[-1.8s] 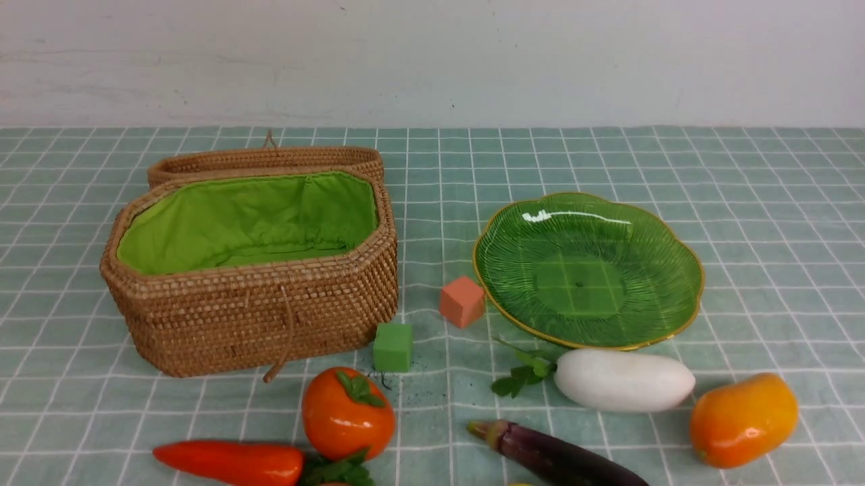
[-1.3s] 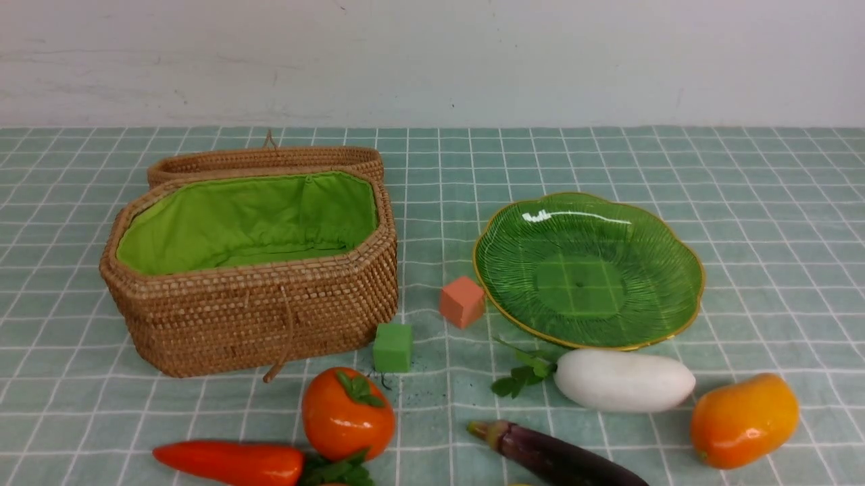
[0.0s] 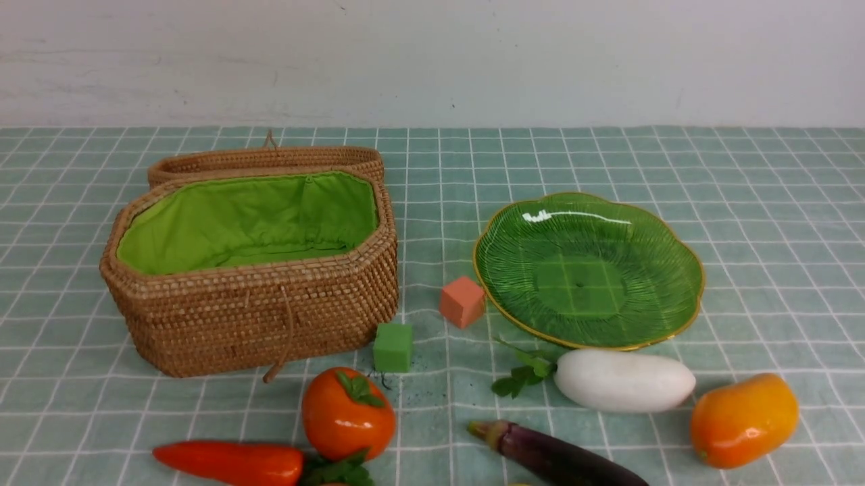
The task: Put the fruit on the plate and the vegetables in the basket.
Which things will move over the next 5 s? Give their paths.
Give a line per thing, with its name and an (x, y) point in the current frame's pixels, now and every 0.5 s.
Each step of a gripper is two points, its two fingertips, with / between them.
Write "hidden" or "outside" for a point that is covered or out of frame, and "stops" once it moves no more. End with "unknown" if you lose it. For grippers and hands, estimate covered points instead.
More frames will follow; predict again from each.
red carrot with green leaves: (257, 464) (257, 464) (257, 464) (259, 464) (232, 457) (208, 383) (263, 219) (273, 188) (298, 214) (316, 228) (316, 228)
orange-red persimmon: (347, 413) (347, 413) (347, 413) (351, 408) (352, 413) (343, 434) (335, 438) stops
robot's left gripper: outside (56, 454)/(92, 462) (220, 407)/(238, 469) (250, 439)/outside (223, 459)/outside (154, 358)/(162, 404) (247, 124)/(261, 167) (243, 165)/(261, 201) (205, 161)/(258, 217) (268, 349)/(314, 377) (246, 393)/(300, 418)

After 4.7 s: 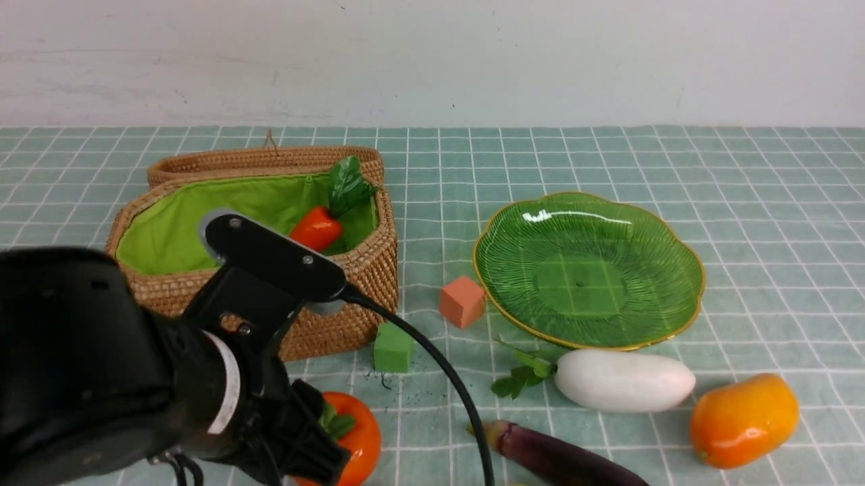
orange-red persimmon: (331, 440) (331, 442) (337, 441) (341, 439) (342, 437) (343, 435) (343, 435) (343, 435) (343, 435) (353, 436) (374, 440)
robot's left gripper: (249, 395)/(298, 424) (245, 411)/(311, 427) (291, 438)/(355, 444) (294, 428)/(354, 433) (235, 381)/(300, 397) (237, 386)/(292, 379) (300, 433)/(344, 425) (296, 433)/(340, 426) (282, 407)/(341, 399) (319, 427)/(365, 414) (323, 437)/(342, 434)

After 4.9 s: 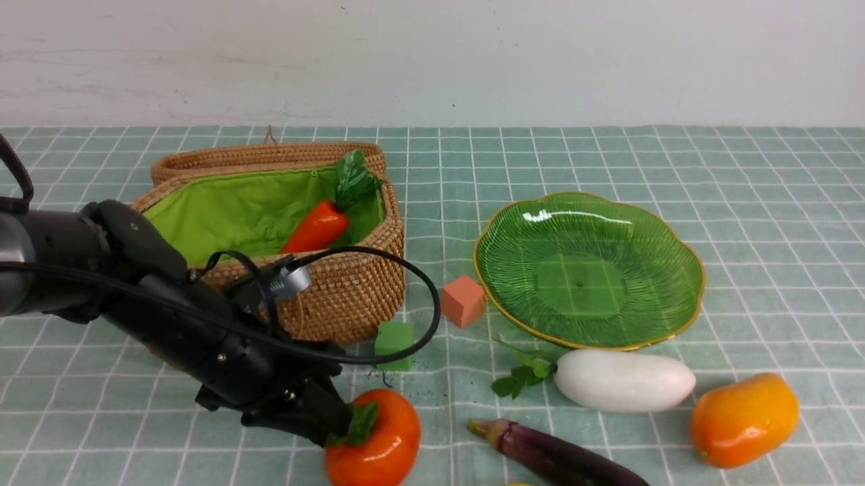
orange-red persimmon: (372, 440) (384, 442) (397, 443) (408, 445) (420, 446) (445, 406) (487, 341) (538, 279) (553, 274) (540, 286) (534, 285)
robot's left gripper: (330, 433)/(347, 429) (299, 423)/(355, 417) (340, 433)/(395, 427) (356, 453)/(414, 444) (394, 449)/(437, 441) (406, 451)/(448, 441) (457, 294)/(498, 275) (534, 260)/(579, 247) (518, 276)/(563, 270) (497, 274)/(560, 273) (358, 197)/(423, 221)

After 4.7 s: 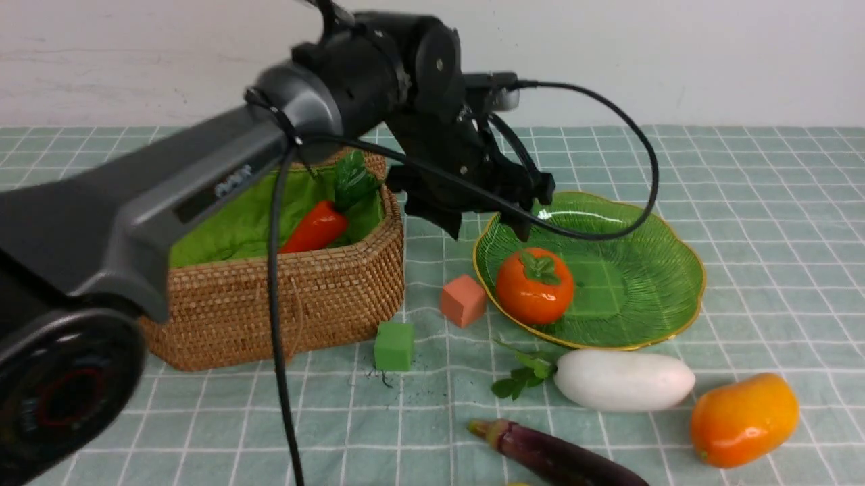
brown potato: hidden hidden hidden hidden (328, 458) (207, 215) (200, 227) (218, 259) hidden hidden (228, 262)
robot's left gripper: (468, 227)/(531, 232) (271, 343)/(332, 383) (276, 473)/outside outside outside (160, 146)/(229, 142) (171, 212)/(241, 206) (255, 203)/(325, 212) (469, 426)/outside outside (540, 310)/(586, 373)

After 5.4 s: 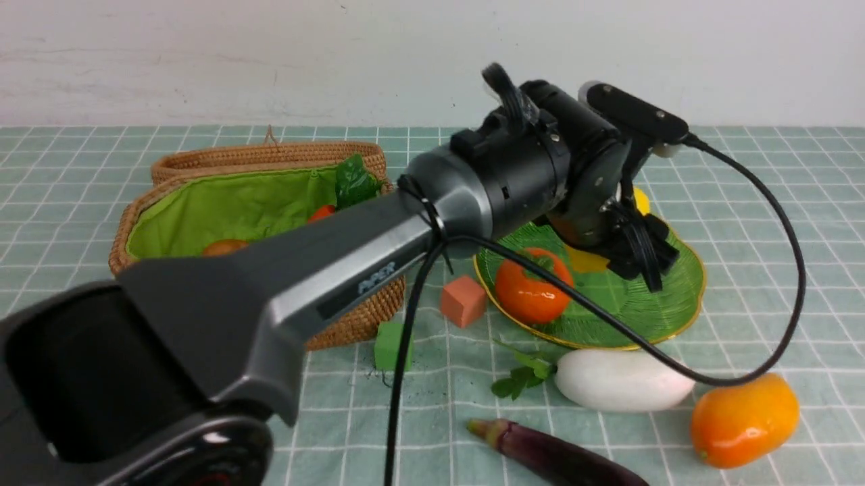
yellow lemon: (605, 231) (632, 265) (601, 221) stops
robot's left gripper: (586, 220)/(641, 252) (610, 259)/(669, 283) (586, 205)/(650, 235) (339, 190)/(355, 197) (106, 481)/(106, 481) outside (31, 466)/(31, 466) outside outside stops

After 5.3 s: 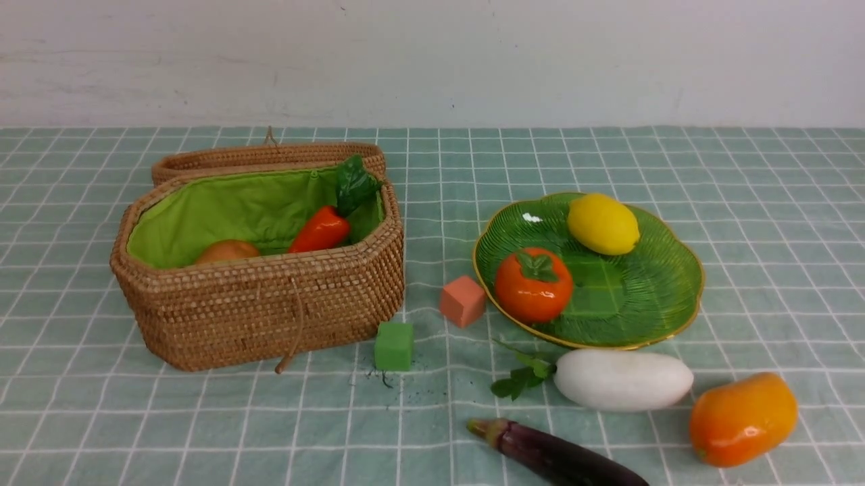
yellow lemon: (604, 224) (604, 224) (604, 224) (604, 224) (604, 224) (601, 223) (597, 222) (593, 222) (583, 218) (587, 223) (589, 223)
orange mango: (745, 420) (745, 420) (745, 420) (753, 357) (768, 253) (736, 245) (693, 261) (651, 276) (648, 285) (632, 282) (639, 285)
purple eggplant: (562, 460) (562, 460) (562, 460) (562, 460) (562, 460) (562, 460) (562, 460) (562, 460) (503, 406) (298, 131) (265, 204)
robot's right gripper: outside outside (781, 350)/(851, 403) (731, 398)/(789, 445) (745, 214)/(807, 237) (623, 241)/(676, 243) (642, 259)/(708, 254) outside/(618, 448) outside/(543, 465) (266, 172)/(299, 151) (258, 229)/(317, 204)

